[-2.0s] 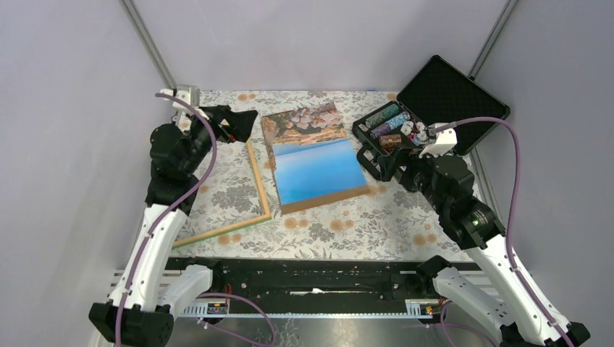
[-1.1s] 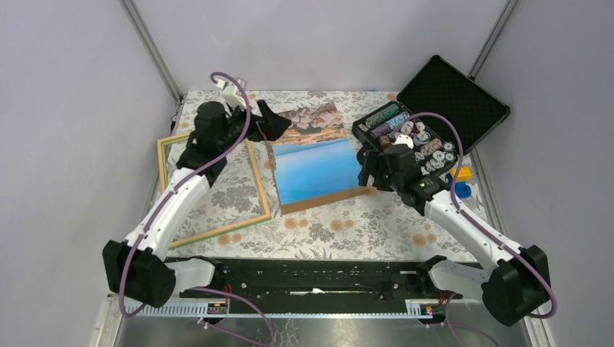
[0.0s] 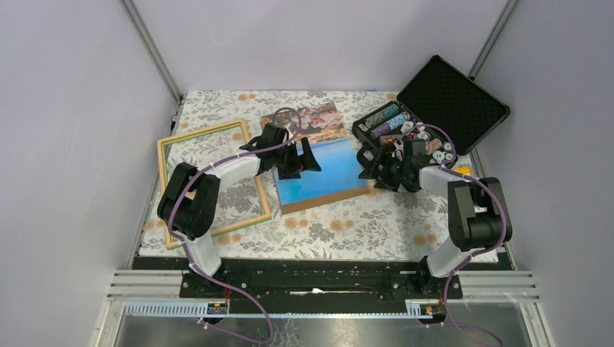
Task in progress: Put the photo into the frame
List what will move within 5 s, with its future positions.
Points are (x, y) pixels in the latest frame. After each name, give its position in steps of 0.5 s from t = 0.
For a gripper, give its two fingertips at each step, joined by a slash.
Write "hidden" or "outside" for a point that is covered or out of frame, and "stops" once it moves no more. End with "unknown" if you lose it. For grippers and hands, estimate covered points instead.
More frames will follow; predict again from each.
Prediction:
robot's left gripper: (300, 176)/(320, 168) (298, 184)/(316, 173) (301, 183)/(318, 171) (302, 183)/(319, 171) (306, 184)/(322, 172) (308, 185)/(324, 173) (306, 184)/(323, 173) (291, 150)/(312, 146) (280, 184)/(301, 177) (280, 197)/(301, 190) (281, 196)/(301, 188)
robot's right gripper: (359, 176)/(374, 185) (358, 177)/(369, 185) (356, 173)/(366, 180) (353, 176)/(359, 184) (352, 174)/(356, 184) (352, 176)/(354, 181) (350, 175)/(350, 175) (355, 169)/(355, 169) (363, 186)/(363, 186) (363, 205)/(363, 205) (357, 210)/(361, 214)

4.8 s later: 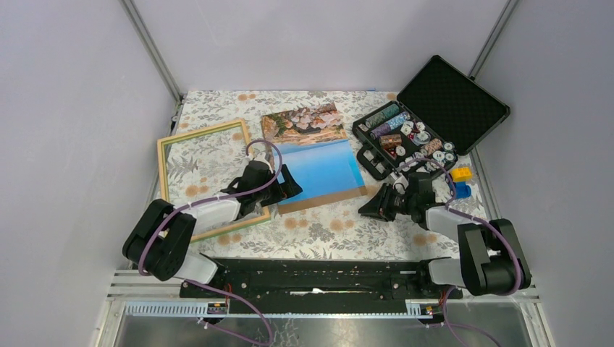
wooden picture frame: (210, 179) (210, 179) (210, 179) (210, 179) (210, 179) (210, 179) (210, 179) (217, 177) (222, 176) stops
clear plastic sheet: (307, 153) (307, 153) (307, 153) (307, 153) (307, 153) (308, 153) (312, 150) (314, 147) (314, 142) (313, 129) (312, 120)
robot's left gripper: (280, 196)/(301, 189) (281, 195)/(302, 188) (282, 194)/(302, 187) (282, 194)/(302, 188) (281, 196)/(302, 190) (257, 172)/(280, 162) (252, 190)/(274, 176) (268, 187)/(288, 175) (268, 173)/(287, 163) (267, 161)/(278, 150) (267, 147)/(271, 138)
robot's right gripper: (358, 210)/(361, 212) (354, 201)/(359, 207) (351, 192)/(356, 198) (345, 184)/(349, 189) (341, 180)/(341, 180) (345, 174)/(345, 174) (355, 166)/(355, 166) (358, 161)/(358, 161) (358, 151)/(358, 151) (356, 132)/(356, 132) (362, 117)/(362, 117)

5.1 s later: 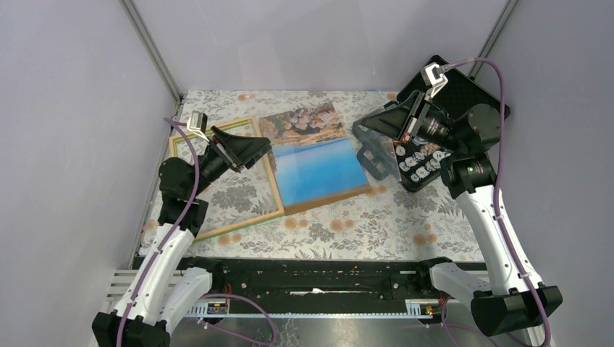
clear plastic sheet: (312, 118) (310, 117) (309, 118) (309, 125) (285, 144) (265, 163) (248, 170) (235, 173) (229, 173) (225, 173) (223, 174)
robot's left gripper: (270, 143)/(269, 137) (261, 139)/(256, 137) (260, 135)/(257, 133) (261, 132)/(261, 132) (246, 133)/(246, 133) (238, 160)/(238, 160) (219, 170)/(219, 170) (209, 175)/(209, 175) (203, 174)/(203, 174) (197, 173)/(197, 173) (195, 175)/(195, 175)
robot's right gripper: (362, 120)/(362, 120) (363, 120)/(363, 120) (363, 123)/(363, 123) (363, 128)/(363, 128) (372, 139)/(393, 145) (356, 158)/(376, 158) (350, 162)/(369, 162) (349, 162)/(368, 163) (347, 164)/(365, 164) stops

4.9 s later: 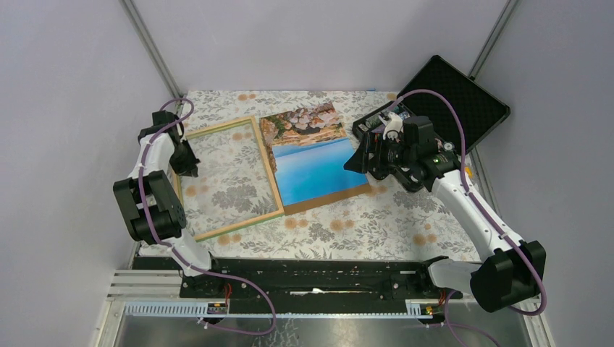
robot's left gripper: (195, 175)/(195, 175) (194, 175)/(194, 175) (193, 174)/(193, 174) (192, 173)/(192, 173) (192, 172)/(194, 171) (162, 163)/(189, 152) (167, 153)/(194, 140) (204, 205)/(225, 186) (204, 207)/(222, 185) (230, 188)/(253, 172) (278, 189)/(297, 184)
robot's right gripper: (344, 166)/(363, 165) (344, 166)/(363, 166) (344, 166)/(363, 166) (344, 167)/(363, 166) (344, 167)/(362, 166) (344, 167)/(362, 166) (344, 167)/(363, 166) (345, 167)/(363, 166) (346, 168)/(366, 167) (349, 172)/(371, 176) (344, 178)/(365, 184)

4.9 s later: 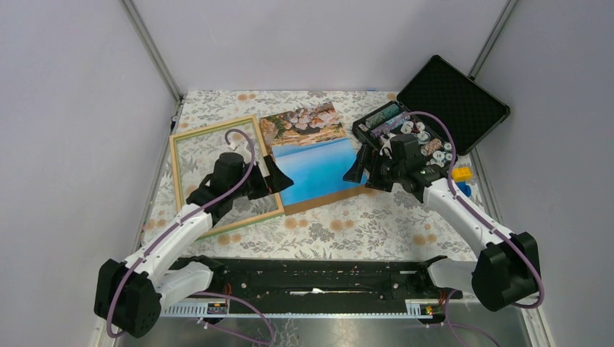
robot's left gripper: (272, 188)/(292, 181) (296, 201)/(316, 198) (317, 197)/(338, 193) (326, 185)/(348, 182) (317, 182)/(335, 174) stops
robot's right gripper: (344, 178)/(364, 184) (349, 186)/(370, 191) (360, 181)/(381, 188) (361, 176)/(380, 186) (356, 172)/(371, 180) (355, 170)/(369, 179) (355, 166)/(367, 174) (355, 169)/(367, 177) (352, 171)/(363, 179) (346, 165)/(355, 175) (347, 164)/(352, 169)

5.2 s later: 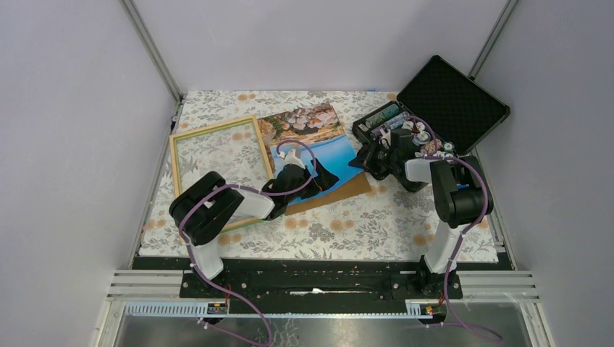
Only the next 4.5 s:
seaside photo: (310, 150) (317, 149) (330, 144) (351, 137) (339, 155) (319, 176) (319, 176) (320, 176) (320, 176) (313, 174)
robot's left gripper: (320, 185)/(337, 177) (308, 169)/(327, 164) (292, 175)/(312, 164) (285, 179)/(304, 167) (249, 187)/(272, 172) (250, 195)/(271, 177) (273, 192)/(288, 172) (284, 181)/(295, 168) (284, 180)/(288, 176) (281, 172)/(281, 172)
robot's right gripper: (349, 163)/(349, 164) (352, 153)/(352, 153) (355, 142)/(355, 142) (362, 129)/(362, 129) (320, 175)/(320, 175) (306, 197)/(306, 197) (304, 199)/(304, 199) (304, 200)/(304, 200) (305, 201)/(305, 201) (300, 206)/(317, 197)

